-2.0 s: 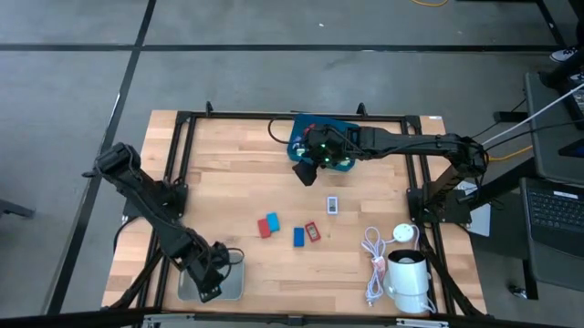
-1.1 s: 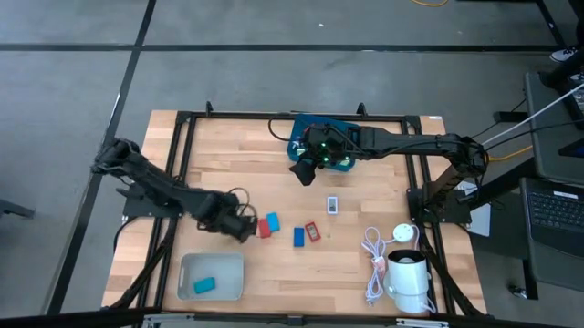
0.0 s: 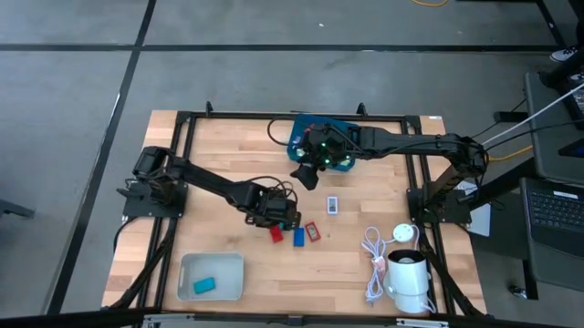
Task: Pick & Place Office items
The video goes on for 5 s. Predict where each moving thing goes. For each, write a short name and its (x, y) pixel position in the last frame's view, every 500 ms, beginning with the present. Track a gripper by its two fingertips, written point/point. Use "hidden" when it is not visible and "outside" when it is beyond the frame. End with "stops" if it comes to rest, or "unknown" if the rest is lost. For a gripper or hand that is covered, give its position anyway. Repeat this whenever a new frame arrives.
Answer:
robot's left gripper: (276, 225)/(290, 227) (275, 210)/(288, 211) (281, 217)/(295, 216) (282, 220)/(296, 220) (281, 222)/(295, 222) (278, 228)/(288, 229) (280, 225)/(287, 227) (283, 223)/(287, 224) (285, 224)/(291, 226) (282, 221)/(298, 224) (273, 224)/(286, 227)
robot's right gripper: (291, 175)/(298, 162) (292, 176)/(298, 163) (292, 177)/(298, 164) (307, 139)/(314, 123) (355, 130)/(362, 116) (353, 130)/(360, 116) (353, 130)/(360, 116) (353, 128)/(360, 114) (353, 126)/(360, 112) (353, 128)/(359, 114) (352, 131)/(357, 117)

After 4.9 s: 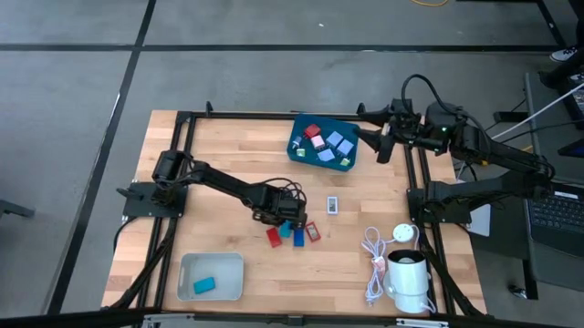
teal eraser: (286, 228) (282, 228) (279, 229) (276, 229) (274, 229) hidden hidden hidden (228, 281) stops
robot's left gripper: (275, 225)/(289, 228) (272, 222)/(283, 226) (271, 227)/(279, 231) (272, 221)/(279, 224) (278, 222)/(285, 226) (248, 258)/(253, 264) (209, 273)/(218, 280) (225, 251)/(237, 262) (259, 220)/(255, 238) (268, 227)/(257, 240) (268, 231)/(259, 243)

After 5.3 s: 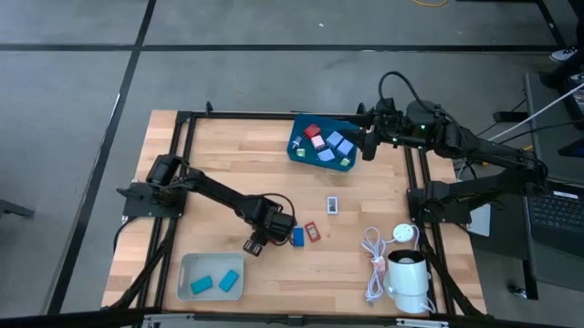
red eraser: hidden (257, 235) (230, 255) (220, 280) (220, 289) stops
robot's left gripper: (266, 234)/(262, 241) (266, 229)/(264, 237) (215, 253)/(214, 262) (217, 281)/(218, 289) (216, 275)/(221, 292) (239, 243)/(244, 257) (272, 202)/(277, 218) (293, 199)/(301, 214) (290, 217)/(305, 220) (291, 239)/(307, 235) (285, 240)/(301, 238)
robot's right gripper: (338, 131)/(344, 119) (339, 125)/(343, 112) (339, 125)/(344, 112) (339, 126)/(343, 113) (339, 127)/(343, 113) (339, 127)/(343, 113) (339, 127)/(343, 114) (339, 127)/(343, 114) (339, 136)/(341, 121) (348, 162)/(340, 144) (351, 165)/(342, 148)

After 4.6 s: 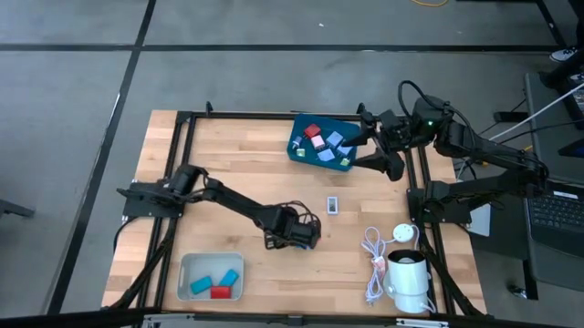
blue eraser: (298, 238) (298, 237) (296, 237) (297, 234) (291, 244) hidden hidden (212, 272) stops
robot's left gripper: (292, 241)/(308, 237) (284, 242)/(300, 240) (283, 242)/(296, 241) (291, 239)/(299, 239) (298, 237)/(305, 237) (230, 298)/(239, 302) (207, 281)/(217, 285) (214, 280)/(231, 284) (297, 212)/(312, 210) (290, 186)/(305, 189) (275, 169)/(288, 176)
robot's right gripper: (349, 163)/(341, 146) (351, 165)/(342, 148) (352, 166)/(343, 149) (353, 168)/(343, 151) (353, 168)/(343, 150) (347, 168)/(338, 151) (346, 167)/(337, 149) (346, 167)/(337, 149) (341, 159)/(337, 145) (356, 166)/(367, 156) (340, 193)/(355, 189)

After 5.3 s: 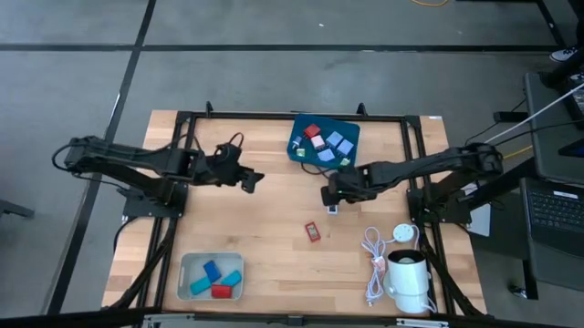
white eraser with dark label: (332, 205) (332, 205) (333, 207) hidden hidden hidden (285, 208) (282, 216) (280, 218) stops
robot's left gripper: (255, 170)/(264, 175) (262, 183)/(268, 187) (262, 184)/(268, 189) (262, 186)/(268, 191) (261, 186)/(268, 191) (263, 185)/(268, 192) (265, 188)/(266, 200) (273, 185)/(272, 200) (272, 194)/(268, 208) (270, 200)/(265, 212) (271, 204)/(266, 216)
robot's right gripper: (331, 200)/(346, 198) (329, 209)/(345, 207) (329, 211)/(345, 209) (325, 214)/(340, 213) (332, 211)/(340, 210) (319, 211)/(326, 208) (289, 218)/(293, 213) (287, 225)/(290, 221) (286, 225)/(288, 222) (287, 226)/(289, 223) (286, 220)/(288, 217)

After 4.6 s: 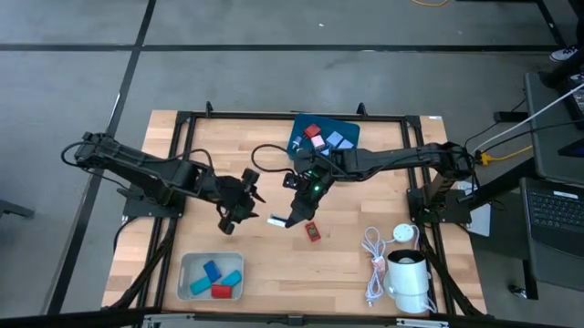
white eraser with dark label: (277, 221) (277, 218) (277, 215) (272, 217) (263, 224) hidden hidden hidden (224, 268) stops
robot's left gripper: (266, 202)/(260, 214) (274, 204)/(269, 216) (280, 205)/(276, 214) (279, 209)/(278, 213) (252, 231)/(251, 234) (216, 257)/(215, 260) (223, 266)/(222, 276) (244, 238)/(244, 252) (259, 191)/(262, 204) (244, 170)/(247, 183) (235, 166)/(239, 178)
robot's right gripper: (287, 226)/(289, 222) (286, 219)/(288, 215) (286, 218)/(287, 215) (286, 219)/(288, 216) (287, 210)/(292, 201) (287, 206)/(291, 197) (288, 208)/(291, 199) (290, 208)/(295, 198) (313, 226)/(325, 215) (313, 244)/(325, 234) (310, 243)/(321, 233)

